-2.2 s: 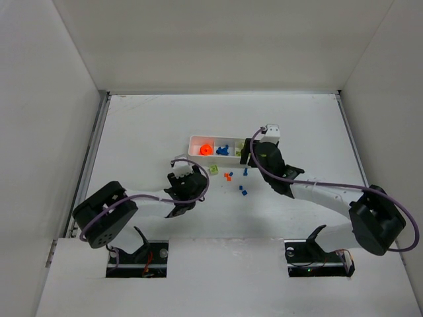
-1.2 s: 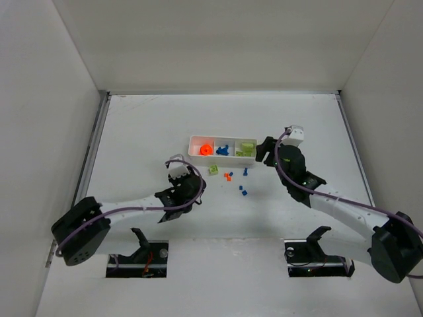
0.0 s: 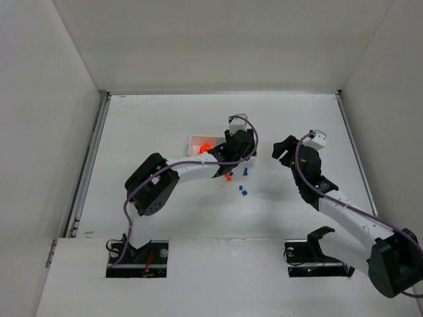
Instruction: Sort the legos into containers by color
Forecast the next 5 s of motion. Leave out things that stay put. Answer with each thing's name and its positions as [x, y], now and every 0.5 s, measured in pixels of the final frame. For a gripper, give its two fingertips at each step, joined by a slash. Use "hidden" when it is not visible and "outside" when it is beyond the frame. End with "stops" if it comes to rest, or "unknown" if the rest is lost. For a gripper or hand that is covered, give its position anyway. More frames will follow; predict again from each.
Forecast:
robot's left gripper: [241, 145]/[253, 145] [233, 154]/[242, 154] [200, 175]/[211, 176] [180, 169]/[193, 168] [176, 169]/[189, 167] [171, 173]/[186, 170] [172, 173]/[186, 170] [176, 171]/[184, 169] stops
robot's right gripper: [276, 144]/[289, 150] [268, 150]/[274, 152] [234, 173]/[242, 172] [227, 180]/[235, 179] [228, 178]/[234, 178] [226, 177]/[233, 176] [226, 175]/[230, 175] [227, 174]/[229, 174] [227, 175]/[229, 174] [226, 178]/[234, 177] [231, 183]/[237, 183]

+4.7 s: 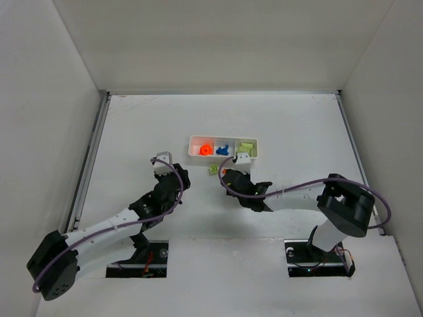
robot's left gripper: [177, 172]/[186, 170] [177, 172]/[186, 171] [177, 173]/[186, 171] [176, 172]/[185, 170] [178, 174]/[188, 172] [189, 179]/[203, 178] [206, 174]/[220, 173] [207, 169]/[219, 167] [209, 169]/[217, 167] [223, 157]/[230, 156] [243, 149]/[251, 148]
robot's right gripper: [229, 183]/[238, 182] [231, 183]/[237, 182] [232, 181]/[234, 180] [222, 168]/[224, 167] [203, 144]/[205, 144] [201, 145]/[209, 145] [231, 153]/[243, 153] [250, 149]/[264, 150] [263, 146]/[276, 149] [265, 147]/[278, 150] [269, 146]/[282, 150]

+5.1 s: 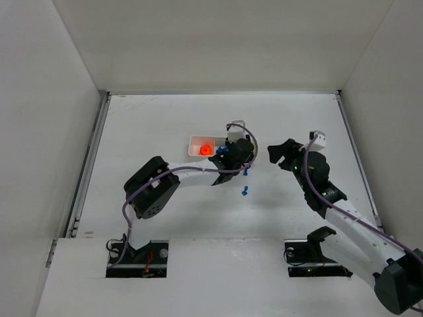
small orange lego: hidden hidden [225, 171] [225, 171] hidden hidden hidden hidden hidden hidden [206, 151]
robot's left gripper: [243, 149]/[251, 148] [238, 155]/[247, 155] [200, 175]/[209, 176] [178, 169]/[187, 167] [179, 170]/[188, 169] [179, 171]/[188, 169] [179, 171]/[188, 169] [174, 169]/[183, 166] [172, 171]/[181, 168] [180, 175]/[189, 173] [209, 182]/[219, 183]
robot's right gripper: [269, 146]/[282, 150] [274, 148]/[280, 150] [241, 166]/[244, 166] [225, 179]/[233, 176] [220, 169]/[228, 166] [219, 170]/[226, 167] [214, 176]/[222, 172] [217, 174]/[220, 173] [197, 142]/[200, 141] [202, 148]/[210, 146] [227, 150]/[230, 149]

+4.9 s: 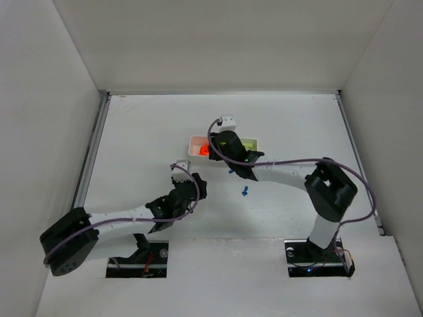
small blue lego: [231, 171] hidden hidden hidden hidden hidden hidden hidden [223, 154] stops
small blue lego: hidden hidden [245, 174] hidden [245, 174] [245, 174] [245, 174] [245, 174] hidden hidden [225, 155]
robot's left gripper: [194, 182]/[205, 181] [222, 177]/[233, 177] [224, 172]/[234, 172] [228, 171]/[235, 170] [228, 172]/[233, 172] [221, 155]/[225, 155] [217, 149]/[226, 148] [210, 146]/[221, 144] [208, 180]/[220, 182] [204, 190]/[218, 191] [221, 201]/[235, 205]
robot's right gripper: [209, 147]/[216, 146] [254, 167]/[262, 168] [258, 167]/[265, 169] [260, 166]/[267, 168] [261, 165]/[268, 168] [257, 175]/[264, 177] [246, 178]/[256, 180] [242, 175]/[250, 176] [243, 173]/[246, 173] [227, 147]/[229, 148] [224, 142]/[233, 143]

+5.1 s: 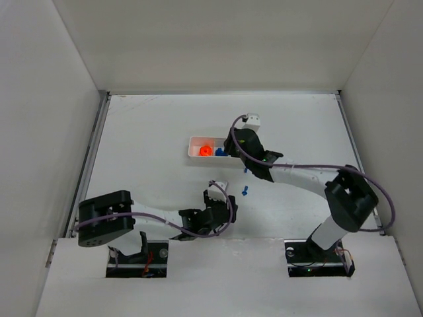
small blue lego: [245, 193] hidden hidden hidden hidden hidden hidden hidden [219, 153] stops
robot's left gripper: [223, 202]/[237, 205] [238, 198]/[250, 202] [239, 191]/[249, 193] [241, 190]/[248, 192] [241, 192]/[246, 193] [224, 167]/[230, 167] [220, 149]/[226, 149] [215, 149]/[227, 149] [210, 160]/[222, 160] [207, 188]/[219, 190] [211, 200]/[223, 202]
robot's right gripper: [226, 142]/[234, 143] [251, 157]/[260, 159] [262, 157]/[270, 159] [262, 157]/[270, 159] [263, 157]/[271, 159] [259, 164]/[266, 165] [250, 175]/[258, 175] [244, 172]/[251, 173] [245, 169]/[246, 169] [234, 166]/[235, 166] [225, 146]/[232, 146]

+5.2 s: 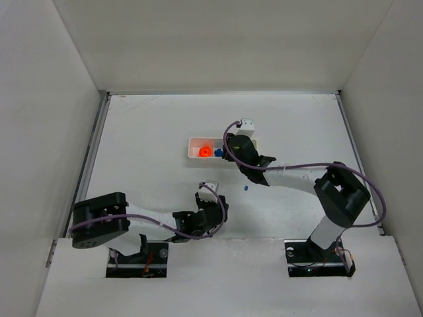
small blue lego: [246, 188] [246, 188] hidden hidden hidden hidden hidden hidden [217, 153] stops
robot's left gripper: [215, 202]/[228, 204] [236, 204]/[249, 208] [241, 191]/[250, 193] [245, 187]/[249, 188] [241, 186]/[244, 187] [224, 152]/[227, 152] [216, 146]/[228, 146] [178, 146]/[202, 143] [131, 179]/[151, 164] [135, 192]/[154, 176] unknown
robot's right gripper: [224, 146]/[231, 146] [241, 148]/[248, 148] [263, 152]/[270, 153] [263, 153]/[270, 154] [264, 153]/[271, 155] [265, 153]/[272, 155] [267, 154]/[274, 156] [272, 152]/[282, 155] [277, 148]/[296, 157] [277, 152]/[296, 161] unknown

